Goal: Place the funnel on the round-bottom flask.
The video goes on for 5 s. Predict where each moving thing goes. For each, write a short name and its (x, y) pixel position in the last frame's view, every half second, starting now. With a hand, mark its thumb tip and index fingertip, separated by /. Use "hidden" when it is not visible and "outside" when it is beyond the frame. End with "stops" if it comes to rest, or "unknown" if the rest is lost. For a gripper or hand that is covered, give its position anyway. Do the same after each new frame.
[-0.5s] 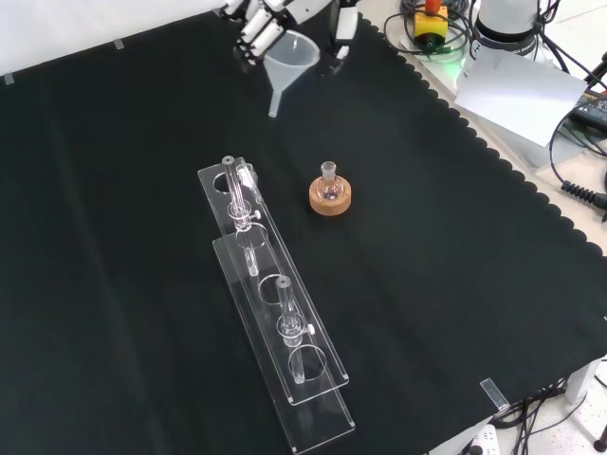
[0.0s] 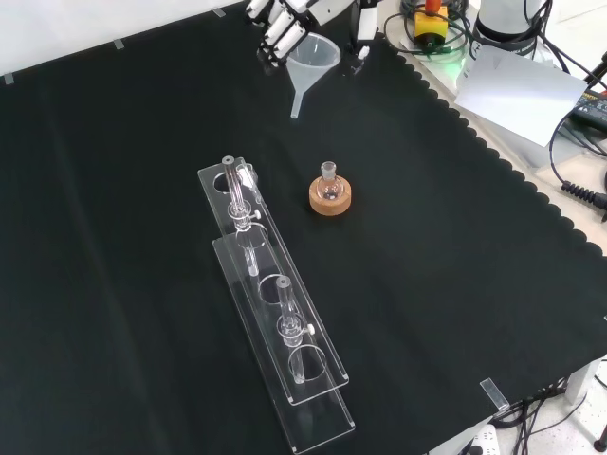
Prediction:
translucent plastic funnel: (311, 64) (325, 59) (340, 54) (345, 63) (336, 95) (342, 109) (342, 120) (339, 122) (338, 123) stops
white five-fingered robot hand: (353, 73)/(271, 72) (366, 68)/(286, 65) (378, 62)/(300, 58) (382, 71)/(307, 68) (373, 102)/(302, 103) (378, 116)/(309, 118) (378, 127)/(310, 131) (375, 130)/(307, 133) (373, 130)/(306, 134) (373, 131)/(305, 135) (375, 135)/(306, 139)

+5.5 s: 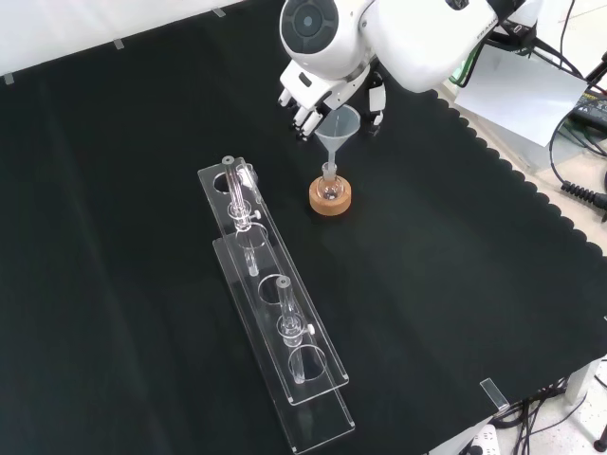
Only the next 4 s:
translucent plastic funnel: (336, 129) (334, 129) (335, 132) (334, 135) (334, 136) (332, 142) (330, 148) stops
white five-fingered robot hand: (372, 136)/(303, 141) (370, 135)/(302, 141) (372, 138)/(303, 145) (370, 141)/(302, 148) (371, 141)/(302, 149) (373, 142)/(298, 150) (375, 143)/(294, 152) (382, 138)/(290, 144) (363, 105)/(270, 101)

